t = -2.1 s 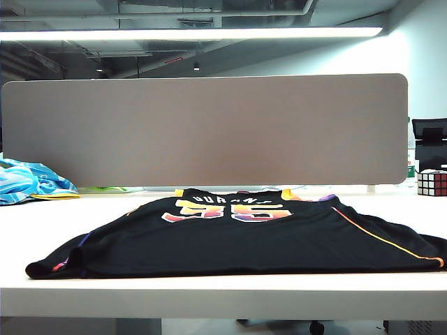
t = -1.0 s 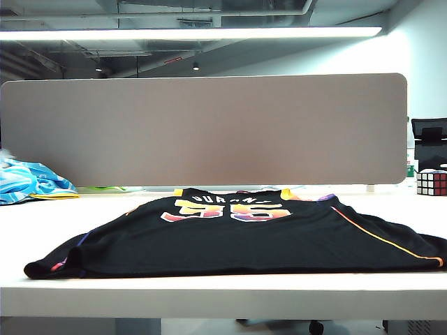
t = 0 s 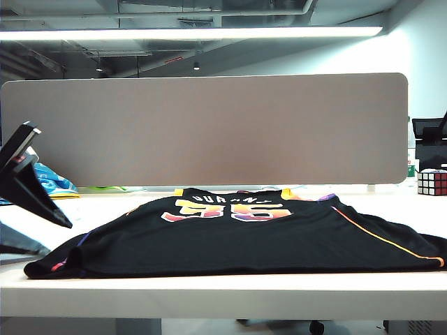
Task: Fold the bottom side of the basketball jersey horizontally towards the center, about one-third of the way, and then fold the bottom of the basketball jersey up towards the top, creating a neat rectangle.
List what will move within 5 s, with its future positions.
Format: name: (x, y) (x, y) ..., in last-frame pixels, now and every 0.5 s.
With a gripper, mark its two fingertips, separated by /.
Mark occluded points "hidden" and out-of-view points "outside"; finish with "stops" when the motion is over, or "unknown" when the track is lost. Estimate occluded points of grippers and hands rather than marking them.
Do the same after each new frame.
black basketball jersey: (241, 236) (242, 236) (238, 236) (227, 234) (231, 210) (247, 196) (243, 205) (238, 218) stops
robot's left gripper: (49, 256)/(68, 233) (79, 269)/(102, 247) (83, 267)/(86, 264) (50, 228)/(53, 225) (28, 131)/(31, 127) (126, 139)/(128, 137) (122, 166)/(135, 161) (101, 167)/(129, 158) (61, 223)/(95, 212) (65, 227)/(98, 216) (78, 239)/(109, 226)
robot's right gripper: outside (432, 241)/outside (434, 263)/(435, 263) outside outside (375, 133)/(375, 134) (351, 150)/(369, 160) (365, 137)/(390, 151) (388, 173)/(419, 189) (389, 212)/(424, 232) (360, 218)/(392, 240)

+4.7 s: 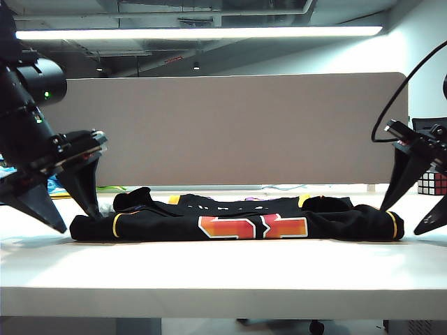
black basketball jersey: (237, 219) (235, 219) (234, 212) (236, 195) (238, 183) (233, 199) (230, 211) stops
robot's left gripper: (67, 233)/(100, 221) (81, 239)/(112, 225) (102, 236)/(105, 235) (14, 159)/(17, 157) (79, 123)/(81, 121) (114, 153)/(117, 152) (86, 125)/(116, 119) (84, 71)/(86, 71) (12, 66)/(15, 65) outside outside
robot's right gripper: (382, 212)/(416, 234) (350, 218)/(381, 240) (369, 236)/(371, 238) (419, 134)/(421, 135) (391, 124)/(393, 125) (348, 155)/(351, 157) (344, 122)/(374, 136) (378, 78)/(384, 81) (445, 21)/(446, 21) outside outside

